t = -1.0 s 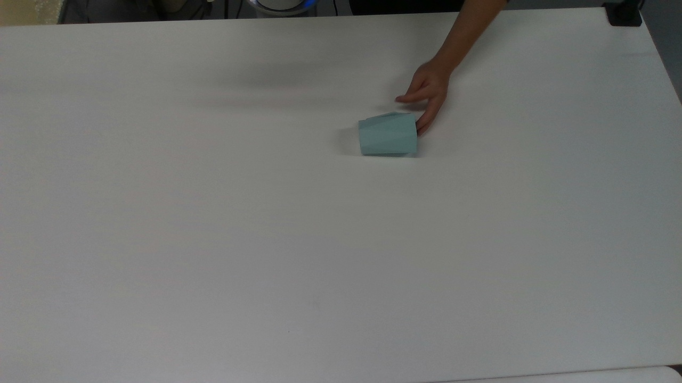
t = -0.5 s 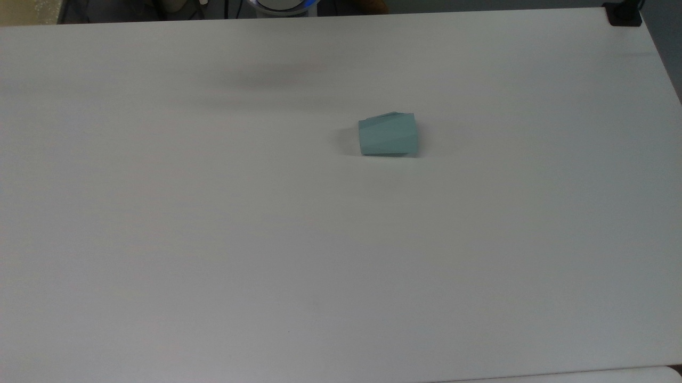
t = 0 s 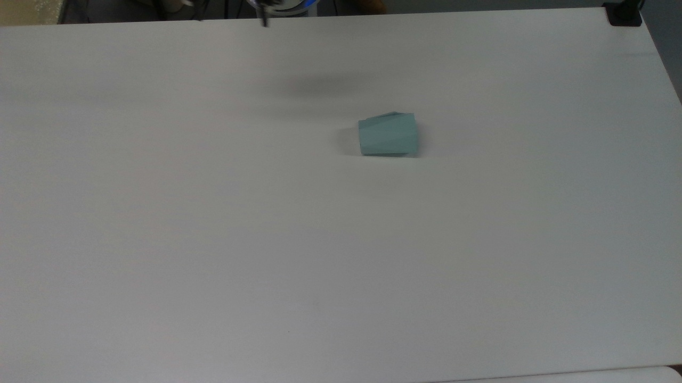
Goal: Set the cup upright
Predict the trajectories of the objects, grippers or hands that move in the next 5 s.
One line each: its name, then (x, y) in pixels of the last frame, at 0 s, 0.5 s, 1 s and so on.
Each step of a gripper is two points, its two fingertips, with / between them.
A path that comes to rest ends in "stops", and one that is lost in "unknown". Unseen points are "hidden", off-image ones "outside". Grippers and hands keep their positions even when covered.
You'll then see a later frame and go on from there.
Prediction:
teal faceted cup: (389, 135) (389, 135) (389, 135) (389, 135) (389, 135) (389, 135) (389, 135) (389, 135) (388, 134) (386, 132) (396, 113)
black robot gripper: (198, 19)/(265, 27) (329, 48)/(385, 68) (394, 48)/(429, 75) (429, 59)/(450, 85) (423, 85)/(439, 110) (415, 106)/(432, 127) (407, 120)/(422, 139) (403, 126)/(411, 140) (397, 131)/(400, 135) (394, 128)/(397, 132) (393, 103)/(396, 106)

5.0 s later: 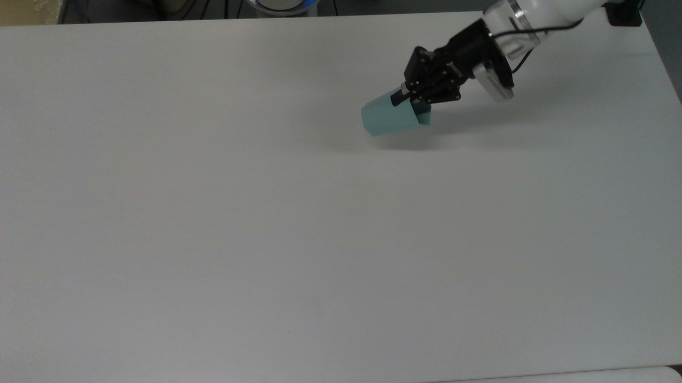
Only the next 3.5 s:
teal faceted cup: (396, 113) (352, 102) (296, 98) (261, 113) (265, 124) stops
black robot gripper: (393, 102)/(396, 105) (330, 96)/(335, 98) (265, 96)/(271, 97) (230, 113)/(235, 114) (233, 123)/(239, 124) (233, 122)/(244, 125) (221, 110)/(258, 120) (171, 36)/(229, 45)

